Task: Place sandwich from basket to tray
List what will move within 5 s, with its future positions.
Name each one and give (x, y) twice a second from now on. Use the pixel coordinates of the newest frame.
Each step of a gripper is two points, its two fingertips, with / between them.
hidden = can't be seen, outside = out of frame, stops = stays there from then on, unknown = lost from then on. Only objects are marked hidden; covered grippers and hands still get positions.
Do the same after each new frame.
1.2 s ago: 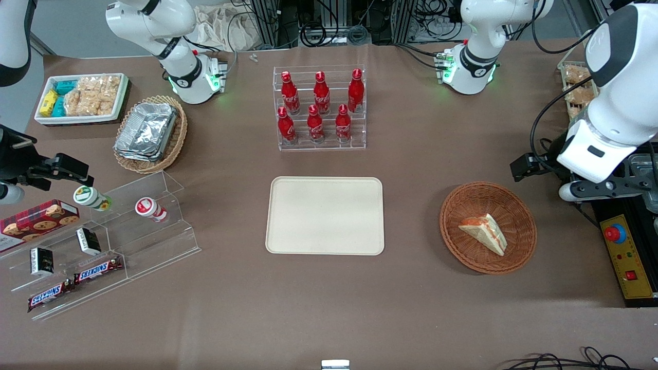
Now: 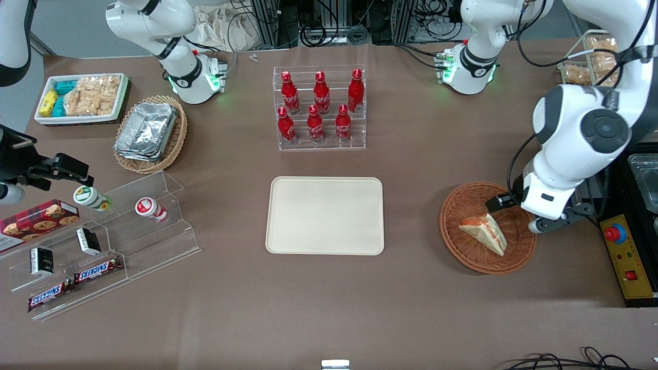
triangular wrapped sandwich: (485, 232) (485, 232) (485, 232) (485, 232) (485, 232) (485, 232) (490, 233) (498, 233) (507, 233) (513, 211) hidden
gripper: (495, 215)/(525, 204) (487, 223)/(511, 207) (482, 229)/(504, 211) (481, 232)/(502, 215) (482, 235)/(502, 217) (480, 235)/(500, 218) (479, 235)/(496, 218) (486, 233)/(493, 227) (507, 231)/(512, 228) (522, 204)/(529, 201) (429, 191)/(435, 190)

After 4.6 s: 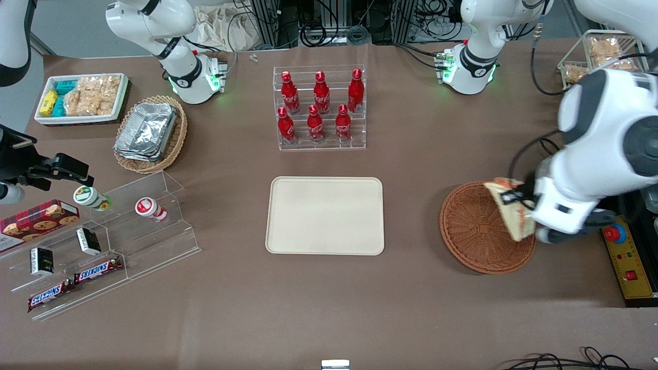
triangular wrapped sandwich: (514, 208) hidden hidden hidden hidden hidden hidden hidden hidden (368, 215) (368, 215)
gripper: (511, 202)/(518, 199) (418, 193)/(423, 192) (387, 208)/(393, 207) (373, 207)/(378, 207) (365, 207)/(370, 206) (361, 207)/(375, 206) (356, 212)/(385, 209) (388, 226)/(420, 220) (445, 217)/(479, 205) (465, 190)/(500, 178) (499, 185)/(535, 177)

